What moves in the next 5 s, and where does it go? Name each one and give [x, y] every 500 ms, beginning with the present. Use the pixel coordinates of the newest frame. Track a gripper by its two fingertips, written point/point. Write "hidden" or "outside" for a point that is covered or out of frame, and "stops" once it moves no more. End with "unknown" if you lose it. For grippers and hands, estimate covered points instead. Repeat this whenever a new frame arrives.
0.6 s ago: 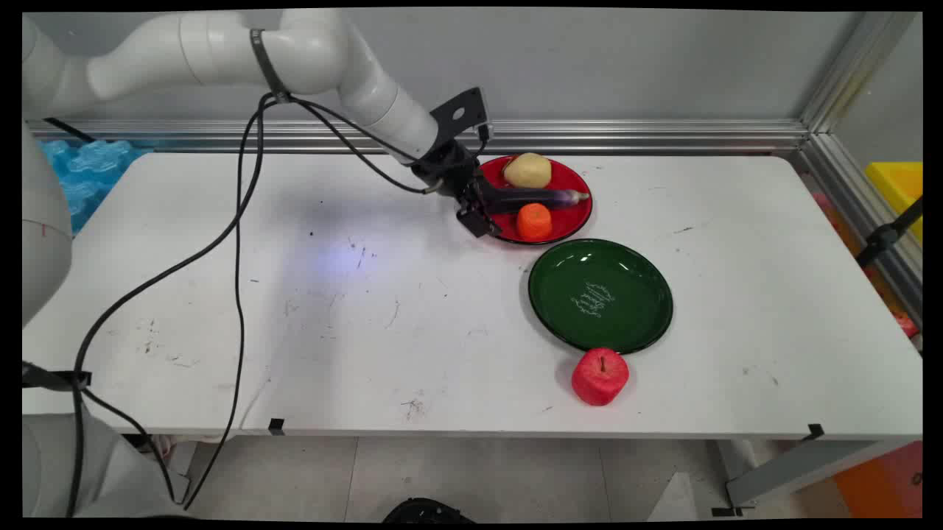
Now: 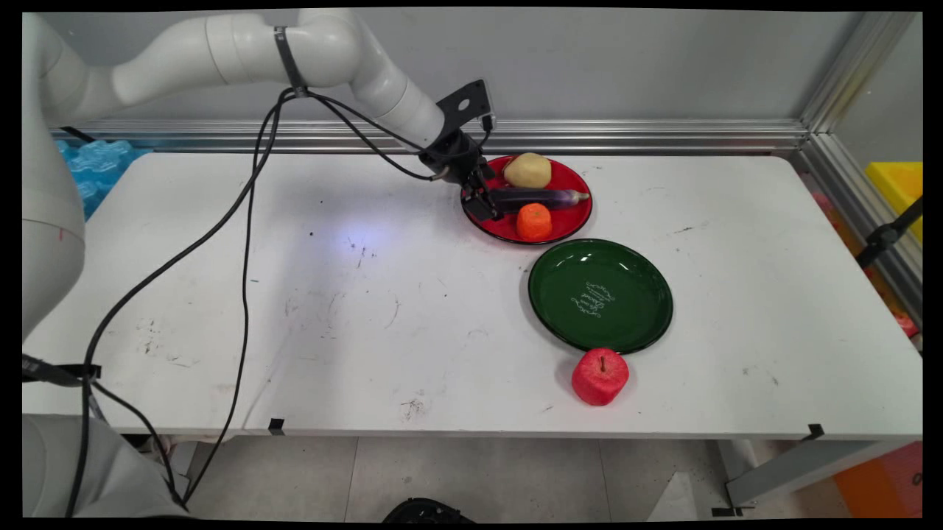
purple eggplant: [532, 199] [532, 199] [532, 199] [532, 197] [532, 195] [531, 186] [508, 204] [481, 225] [455, 245] [455, 252] [464, 254]
robot gripper: [491, 219]/[497, 185] [495, 220]/[501, 186] [500, 220]/[505, 187] [501, 214]/[506, 189] [502, 208]/[507, 189] [500, 199]/[504, 181] [478, 217]/[484, 198] [452, 237]/[458, 218] [425, 256]/[431, 237] [426, 263]/[432, 240] [437, 267]/[442, 239]

